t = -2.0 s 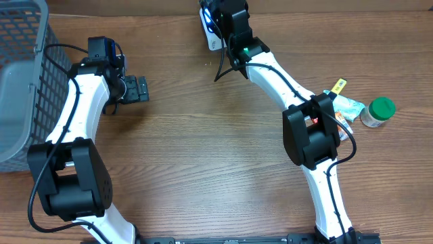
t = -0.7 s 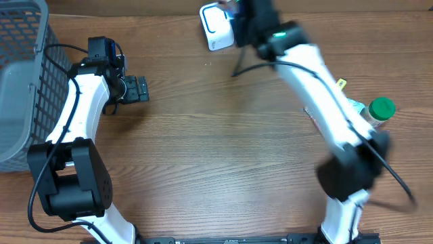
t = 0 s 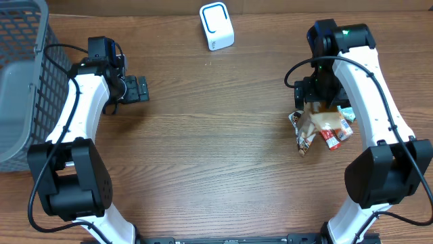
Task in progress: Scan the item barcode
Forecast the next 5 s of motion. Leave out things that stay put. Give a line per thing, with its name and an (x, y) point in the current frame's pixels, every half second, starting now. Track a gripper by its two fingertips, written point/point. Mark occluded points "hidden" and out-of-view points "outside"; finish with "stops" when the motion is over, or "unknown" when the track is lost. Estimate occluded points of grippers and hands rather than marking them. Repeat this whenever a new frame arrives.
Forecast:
tan snack pouch with clear window: (314, 126) (302, 122) (290, 117) stops
robot's right gripper: (303, 109)/(340, 107) (298, 89)/(334, 89) (296, 82)/(332, 82) (296, 82)/(332, 82) (296, 82)/(331, 82) (324, 69)/(371, 71) (389, 145)/outside (383, 202)/outside (371, 143)/(419, 139) (309, 134)/(345, 126) (301, 139)/(334, 135)

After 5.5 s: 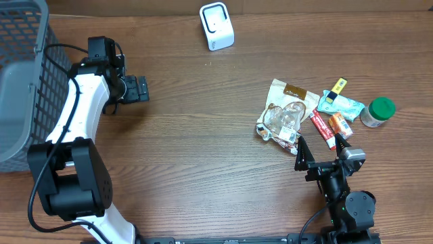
robot's left gripper: (115, 101)/(146, 94) (115, 101)/(146, 94) (93, 75)/(131, 68) (40, 100)/(98, 95) (84, 148)/(128, 142) (62, 141)/(117, 144) (104, 132)/(144, 135) (108, 146)/(141, 141) stops

